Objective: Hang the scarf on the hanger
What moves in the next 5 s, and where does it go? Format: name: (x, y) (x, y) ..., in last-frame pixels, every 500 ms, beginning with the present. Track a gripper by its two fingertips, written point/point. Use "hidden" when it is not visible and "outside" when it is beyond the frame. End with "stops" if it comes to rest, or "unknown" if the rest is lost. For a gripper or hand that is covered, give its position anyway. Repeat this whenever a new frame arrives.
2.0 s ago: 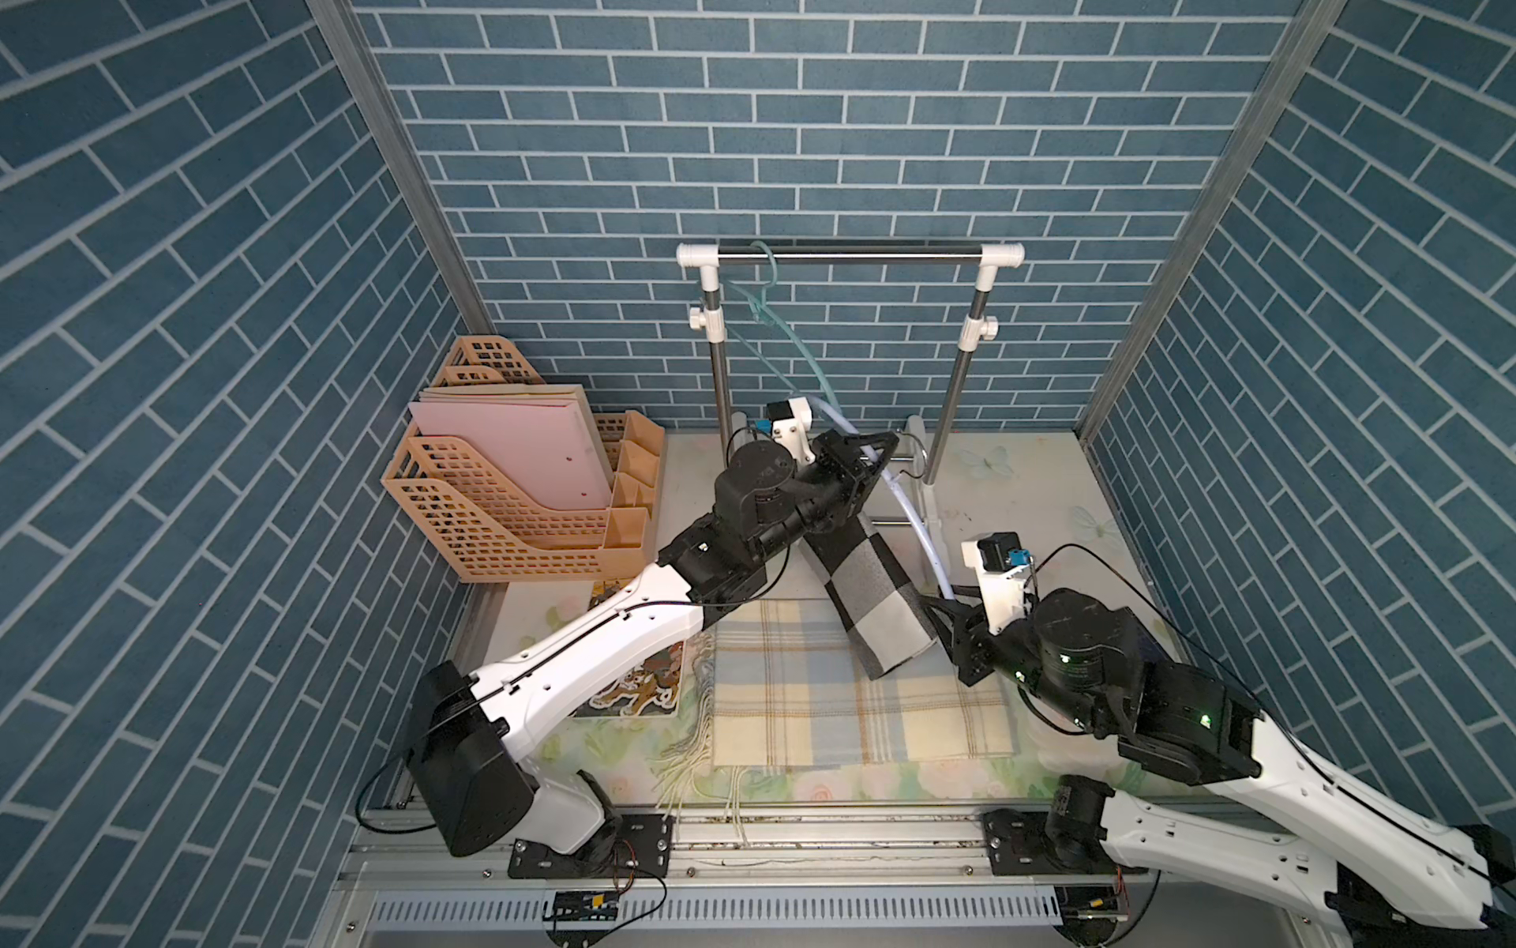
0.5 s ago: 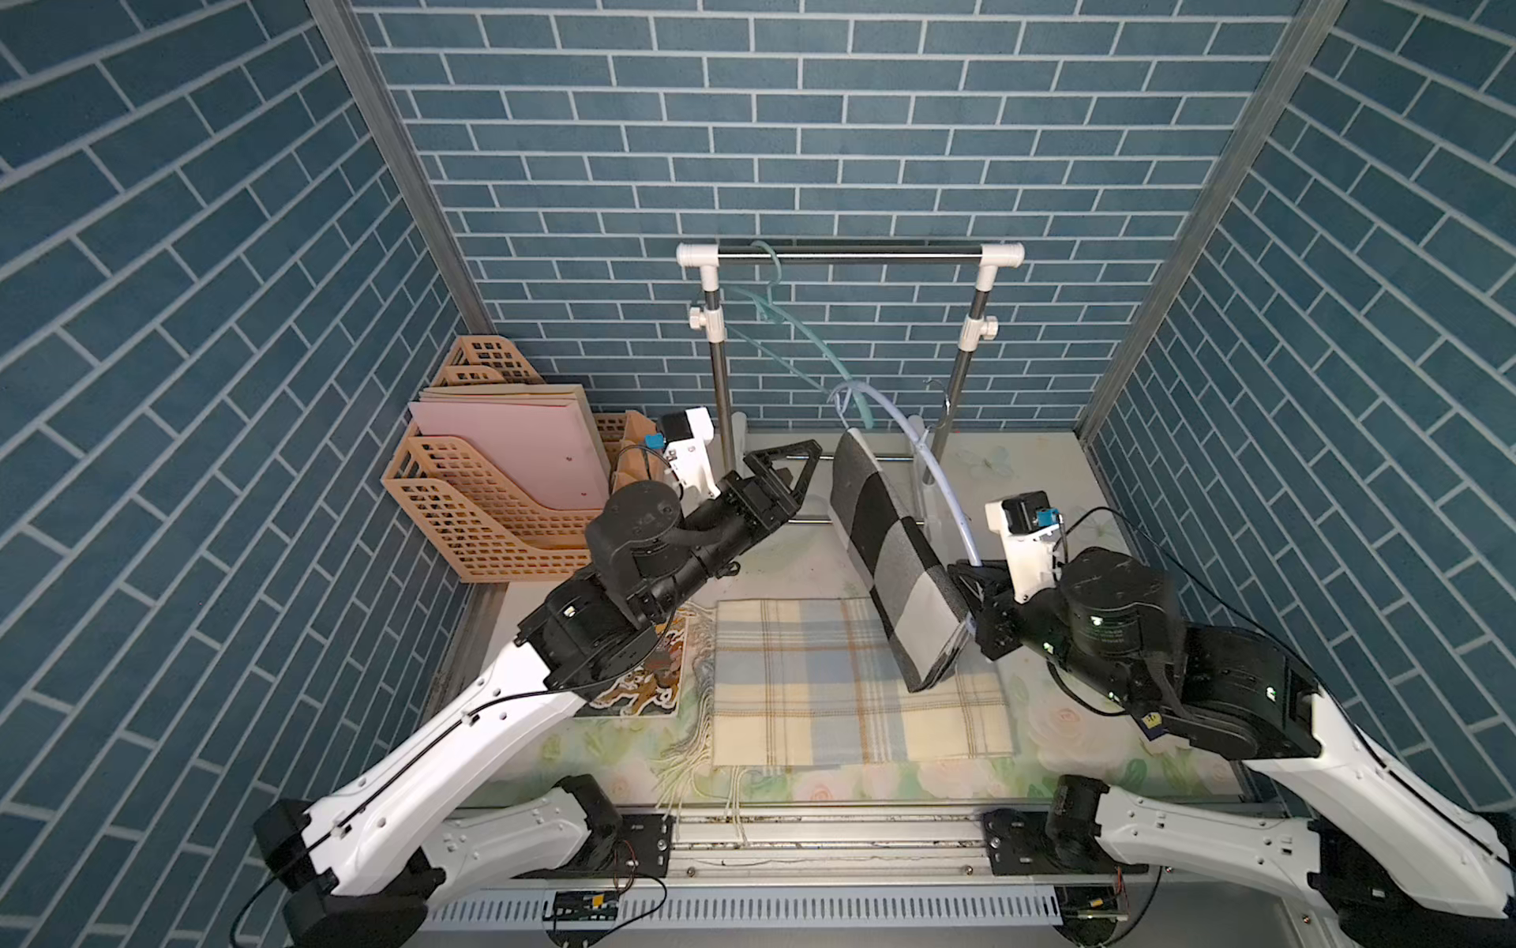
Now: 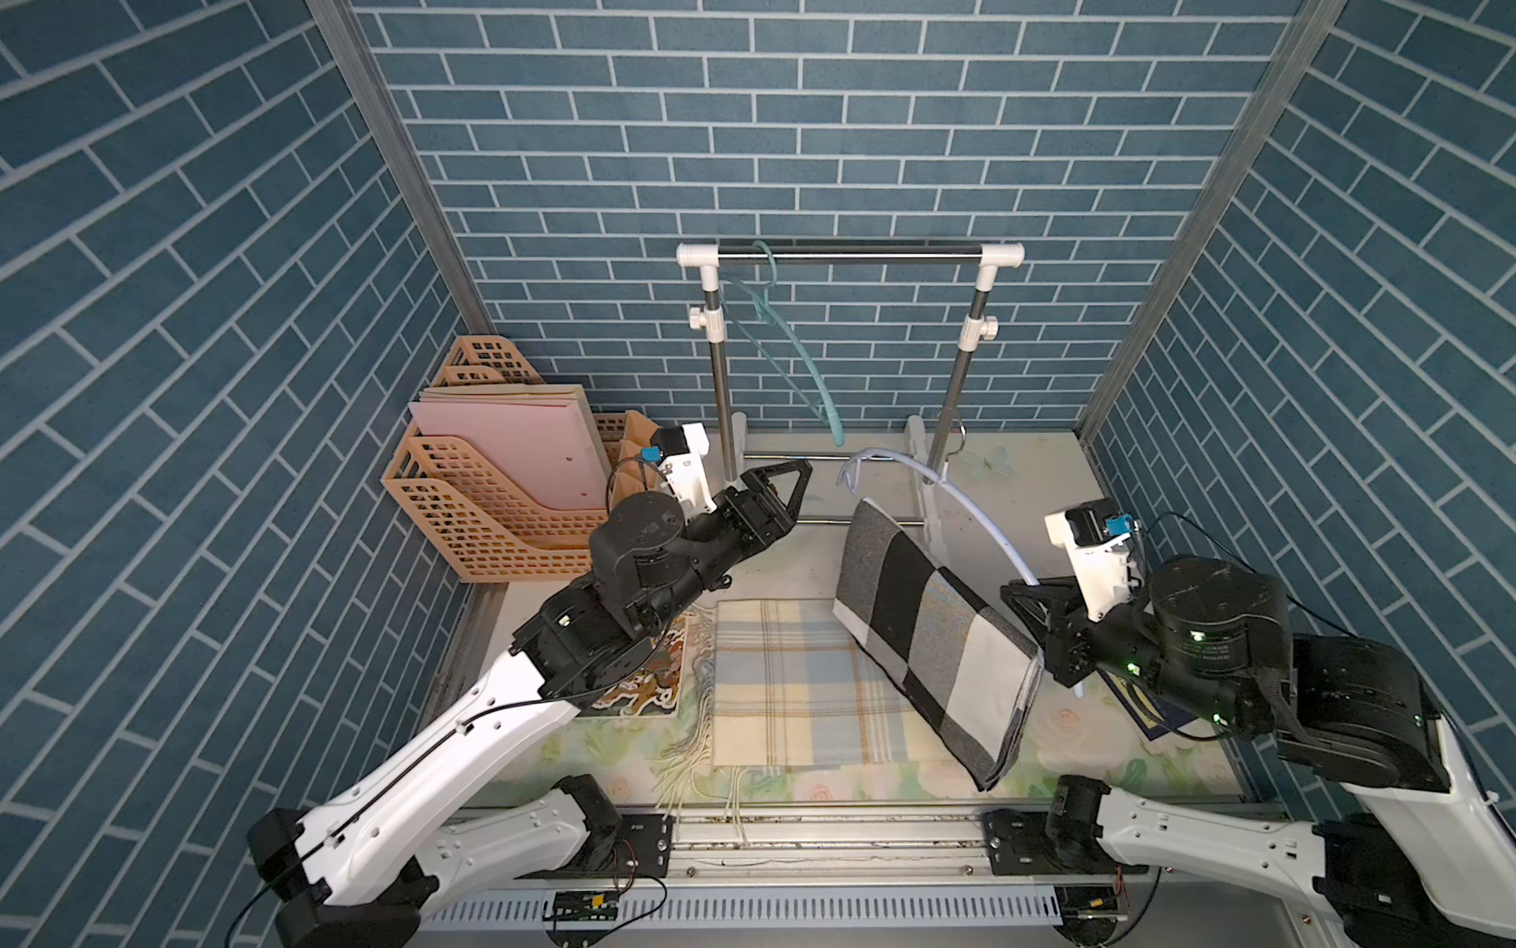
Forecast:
light blue hanger: (955, 526) (970, 502) (920, 413) (946, 354) (943, 345) (929, 348) (938, 348) (938, 348) (938, 348) (930, 355) (927, 365)
black and white checked scarf: (936, 640) (960, 602) (882, 514) (932, 448) (915, 440) (904, 434) (915, 414) stops
teal hanger: (789, 351) (775, 355) (773, 353) (765, 355) (763, 353) stops
robot's left gripper: (775, 487)/(808, 465) (761, 505)/(795, 483) (729, 515)/(765, 496) (713, 528)/(753, 513) (702, 535)/(744, 520) (700, 540)/(744, 525) (672, 537)/(728, 519) (670, 437)/(748, 428) (693, 369)/(766, 366) (734, 380)/(783, 383) (722, 371)/(788, 377)
robot's right gripper: (1002, 589)/(1010, 585) (1001, 572)/(1010, 568) (940, 459)/(950, 457) (956, 382)/(964, 382) (939, 376)/(947, 376) (922, 386)/(965, 393) (916, 396)/(973, 395) (817, 482)/(873, 473) (842, 521)/(895, 510) (859, 517)/(913, 506) (861, 519)/(916, 508)

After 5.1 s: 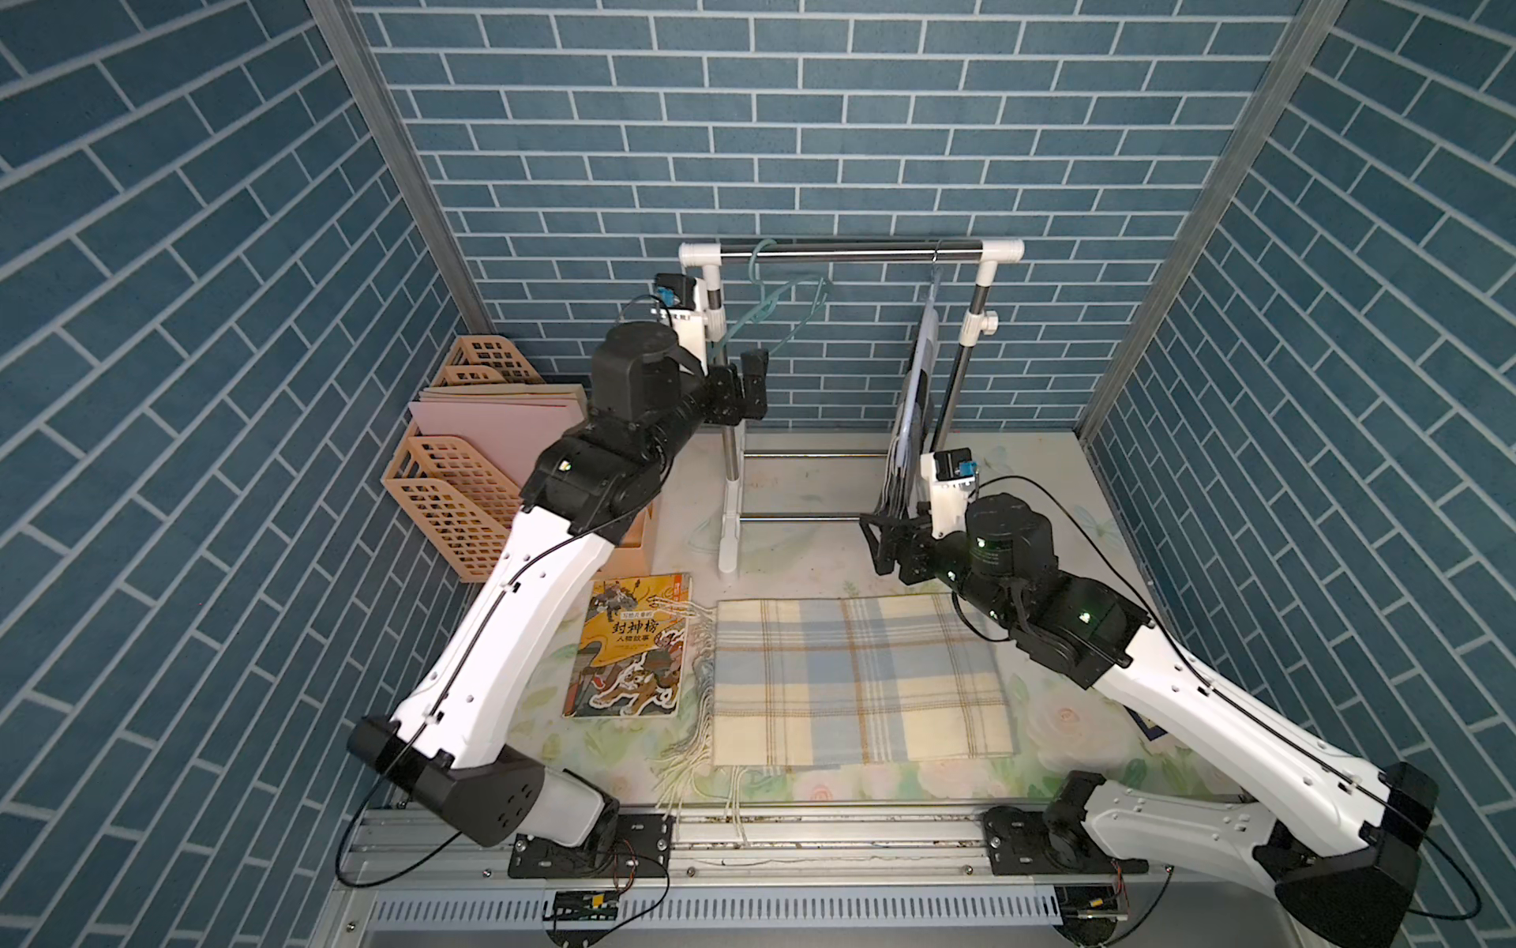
teal hanger: (753, 346) (754, 346) (759, 346) (773, 341) (791, 324) (788, 322) (784, 379) (789, 501) (807, 563) (829, 576) (829, 581)
robot's left gripper: (690, 350)/(765, 355) (688, 356)/(752, 357) (722, 342)/(767, 344) (738, 353)/(768, 354) (738, 341)/(769, 343) (708, 315)/(748, 318) (699, 378)/(744, 383) (704, 528)/(745, 534) (736, 597)/(774, 604) (745, 596)/(783, 600) (750, 600)/(788, 605)
robot's right gripper: (862, 518)/(917, 507) (862, 513)/(918, 501) (864, 511)/(920, 499) (868, 508)/(924, 497) (869, 508)/(925, 497) (872, 507)/(928, 496) (880, 525)/(931, 506) (892, 545)/(917, 527) (888, 545)/(892, 562) (857, 539)/(861, 559) (843, 529)/(844, 536)

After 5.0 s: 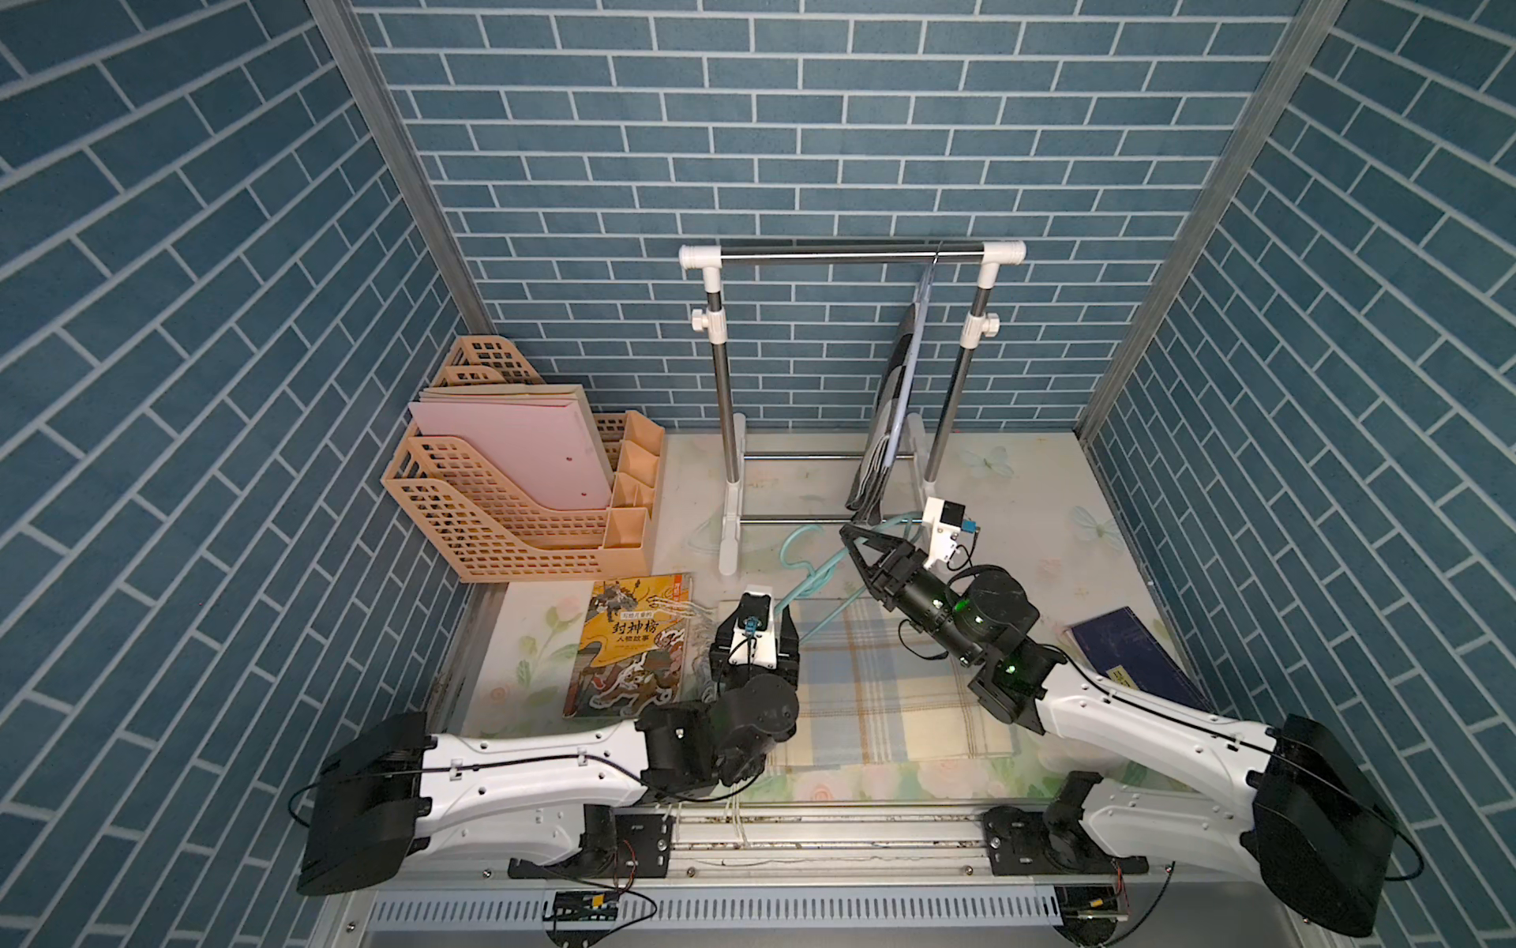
teal hanger: (829, 581) (836, 587) (846, 603) (850, 615) (853, 628) (840, 618) (855, 645) (874, 678) stops
robot's left gripper: (750, 600)/(788, 605) (761, 594)/(831, 619) (773, 582)/(820, 601) (809, 599)/(827, 609) (820, 600)/(825, 602) (797, 569)/(802, 569) (795, 600)/(800, 599) (849, 618)/(854, 617) stops
robot's right gripper: (843, 529)/(844, 536) (847, 537)/(848, 539) (851, 556)/(852, 558) (849, 562)/(850, 564) (843, 559)/(854, 567) (918, 585)/(959, 594) (957, 614)/(998, 631) (981, 637)/(1015, 658) (980, 650)/(1011, 668) (983, 654)/(985, 654) (957, 620)/(959, 621)

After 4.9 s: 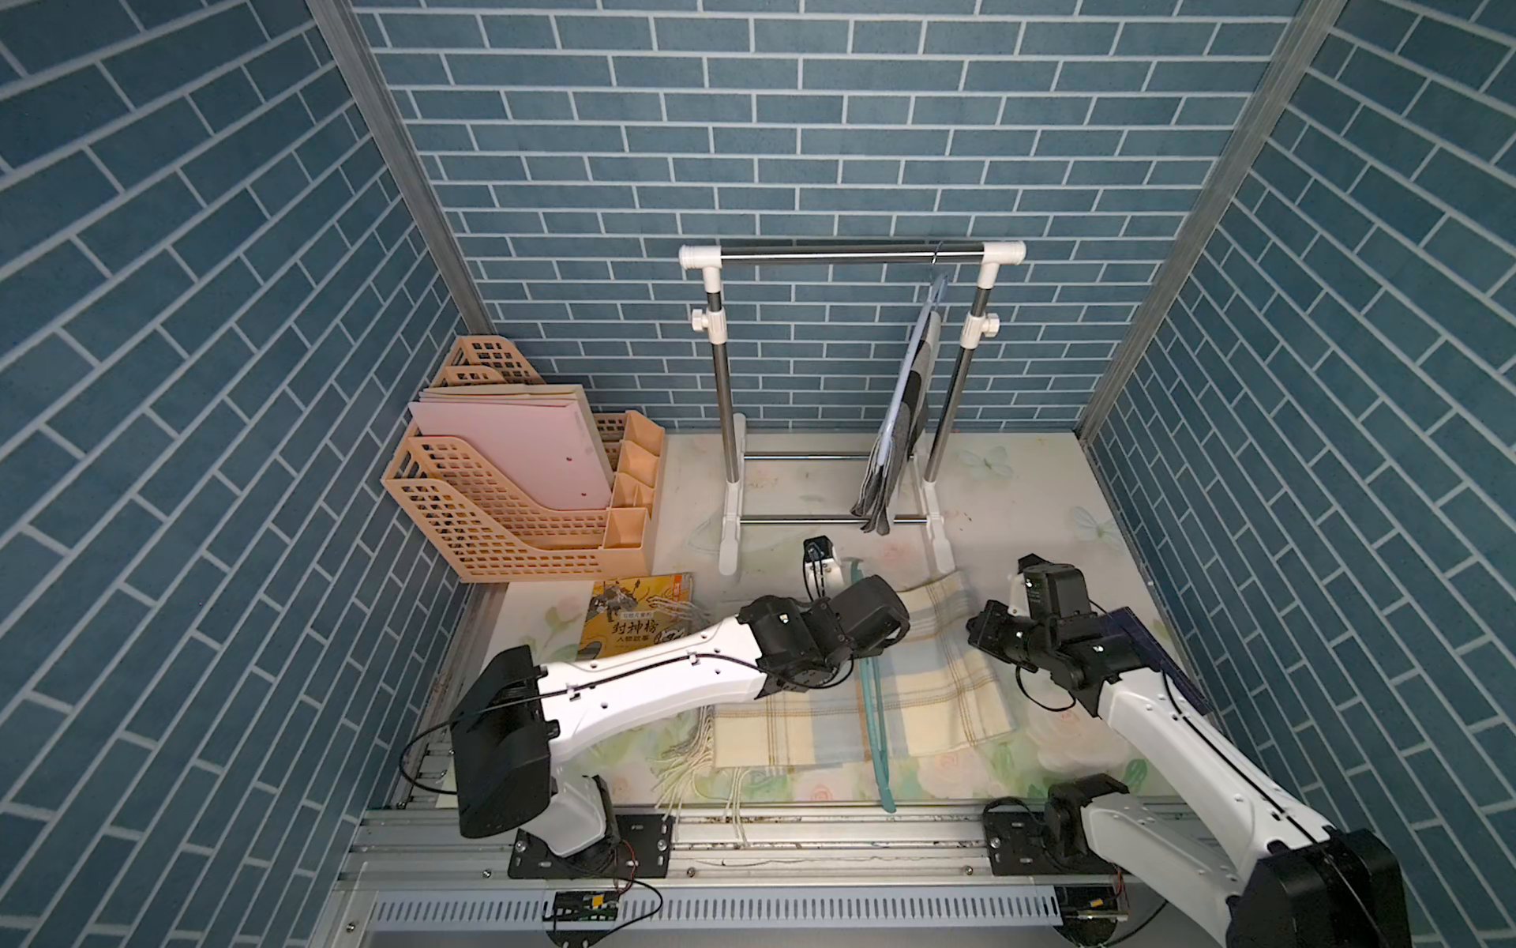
teal hanger: (869, 675) (865, 673) (858, 669) (854, 674) (845, 677) (834, 676) (824, 674) (821, 669) (815, 672) (821, 664) (837, 671)
beige and blue plaid scarf: (850, 678) (829, 675) (814, 675) stops
robot's left gripper: (849, 618)/(855, 617) (846, 613)/(852, 612) (836, 614)/(841, 613) (837, 617)/(842, 616) (826, 627)/(832, 626) (821, 618)/(826, 616) (804, 608)/(809, 606) (814, 612)/(819, 610) (812, 609)/(817, 607) (809, 606)/(814, 604) (820, 612)/(825, 610)
robot's right gripper: (967, 625)/(969, 626) (893, 630)/(894, 630) (855, 641)/(856, 642) (836, 628)/(837, 628) (821, 628)/(822, 629) (816, 638)/(816, 639) (803, 650)/(804, 651) (800, 645)/(801, 646) (795, 643)/(808, 653) (821, 646)/(841, 658) (845, 639)/(868, 647)

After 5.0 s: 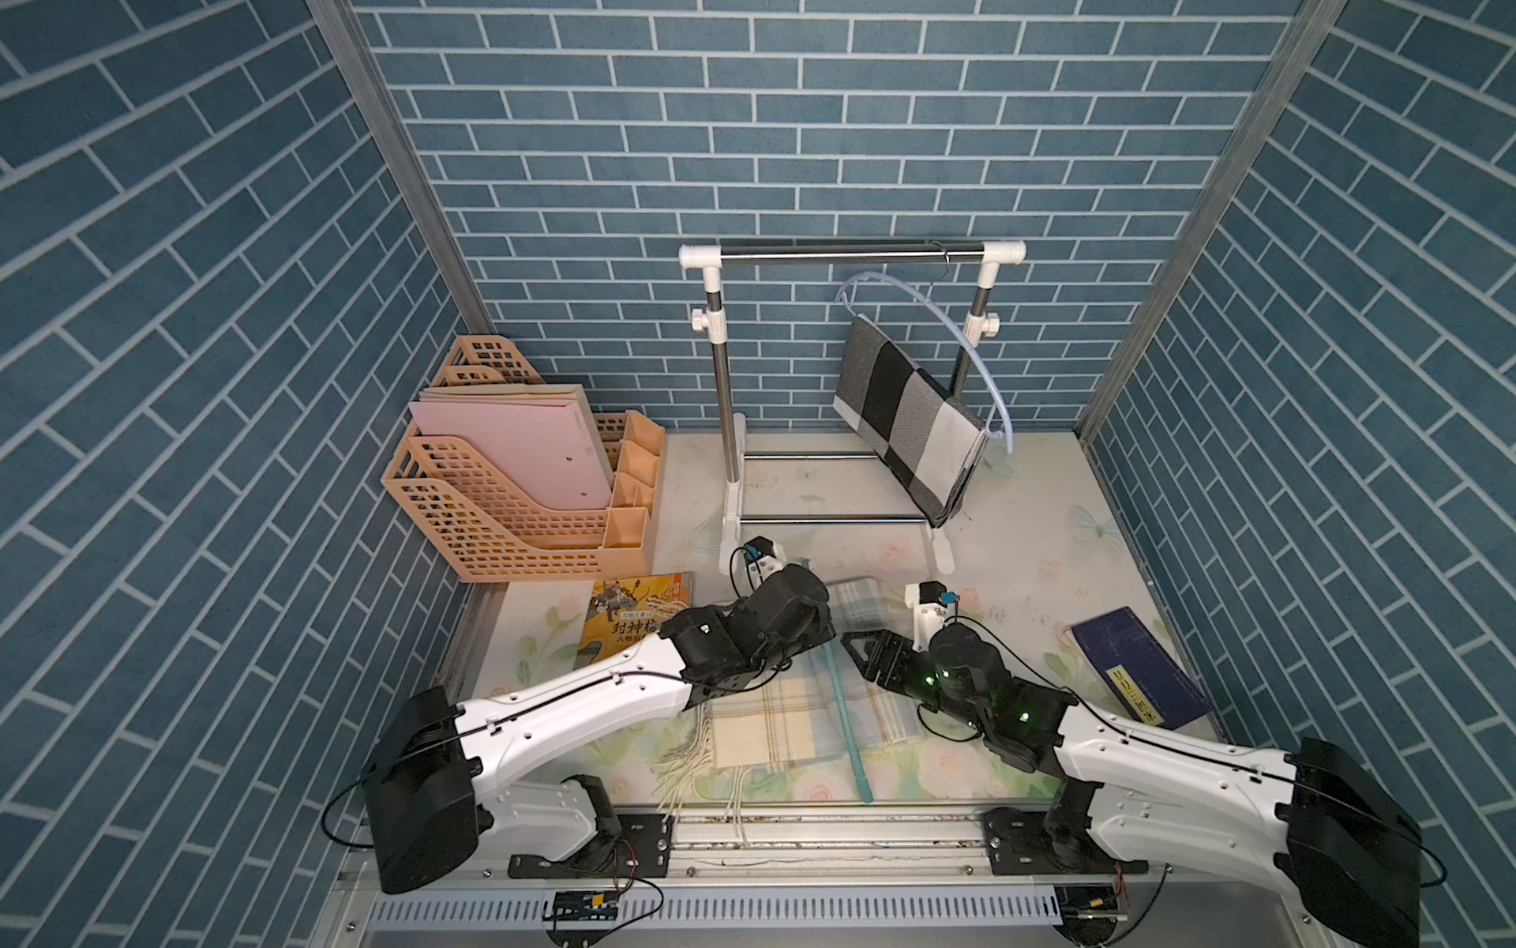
teal hanger: (836, 671) (846, 671) (846, 671) (848, 671) (853, 666) stops
robot's left gripper: (819, 612)/(824, 610) (827, 609)/(832, 606) (821, 615)/(847, 603) (809, 613)/(860, 593) (783, 642)/(826, 626) (814, 668)/(845, 653) (830, 667)/(832, 666) (828, 667)/(831, 666) (822, 657)/(825, 656) (771, 653)/(773, 652) (734, 657)/(736, 657)
robot's right gripper: (843, 638)/(865, 647) (829, 670)/(858, 664) (816, 649)/(849, 642) (830, 637)/(863, 633) (849, 642)/(875, 639) (849, 643)/(871, 640) (847, 643)/(874, 639) (847, 623)/(869, 621) (864, 613)/(868, 612) stops

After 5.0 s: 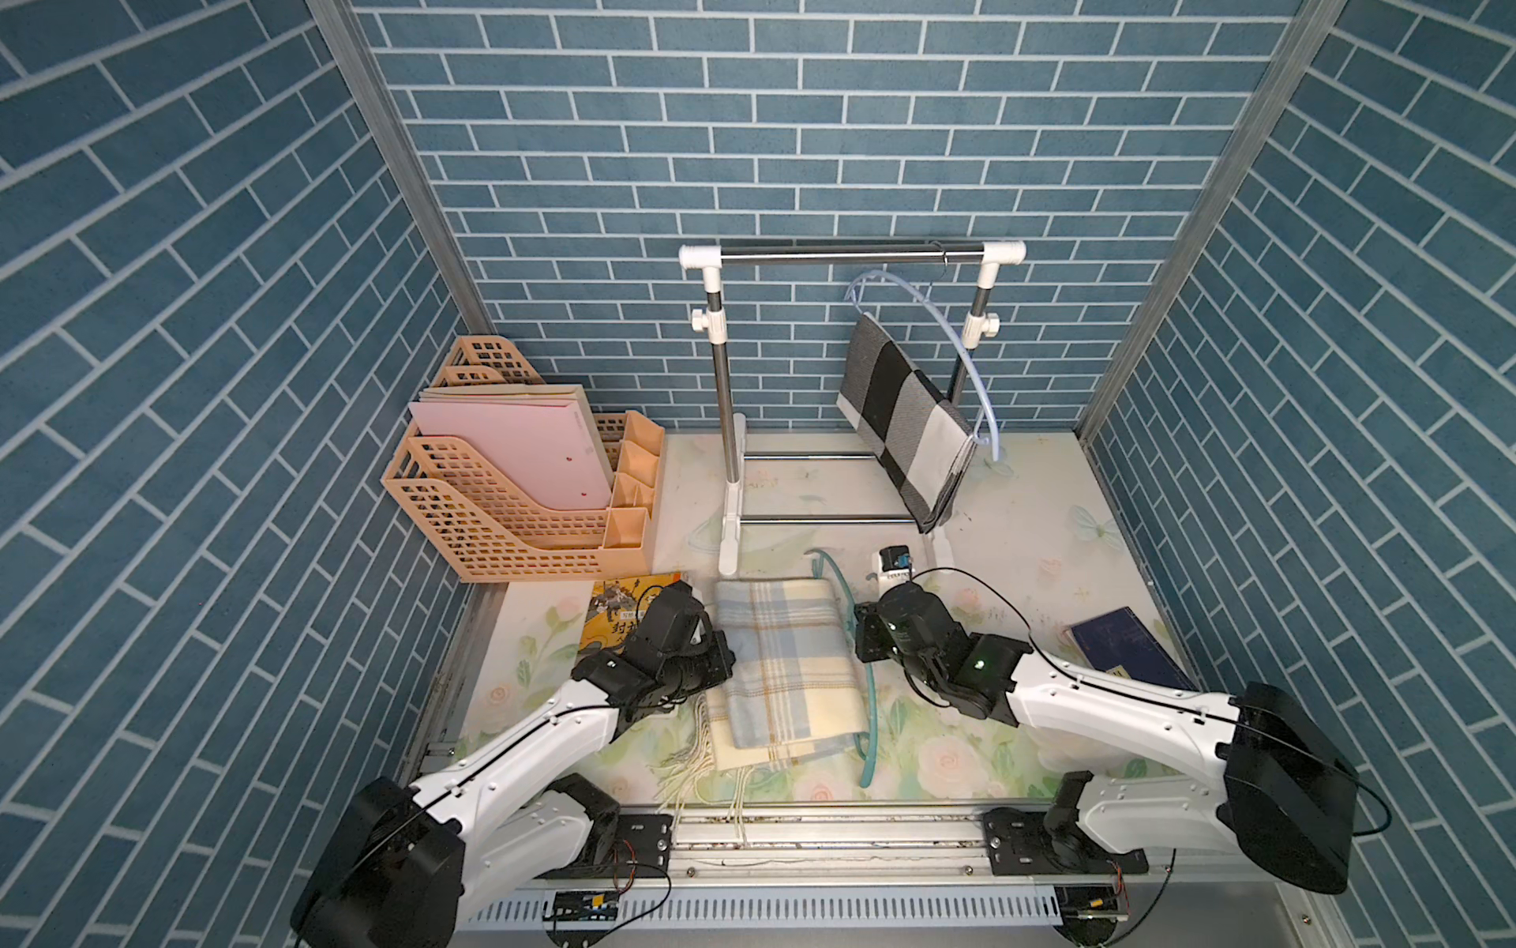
teal hanger: (853, 659) (841, 655) (841, 657) (874, 668) (879, 668) (876, 668) (876, 668) (876, 668) (876, 648) (876, 623) (876, 598)
beige and blue plaid scarf: (782, 671) (768, 672) (764, 678) (789, 673) (796, 673) (793, 673) (793, 673) (793, 673) (802, 664) (813, 652) (824, 640)
robot's left gripper: (731, 659)/(733, 658) (707, 660)/(710, 659) (702, 683)/(705, 682) (731, 668)/(734, 667) (702, 644)/(748, 631) (722, 709)/(757, 705) (704, 726)/(738, 718) (763, 642)/(806, 638) (758, 659)/(779, 653) (758, 660)/(779, 653) (761, 571)/(797, 557)
robot's right gripper: (856, 609)/(860, 608) (841, 603)/(845, 603) (846, 604)/(850, 603) (886, 621)/(890, 621) (888, 621)/(892, 621) (884, 619)/(888, 619) (882, 619)/(886, 619) (881, 617)/(885, 617) (894, 613)/(898, 613) (899, 598)/(903, 598) (886, 542)/(891, 542)

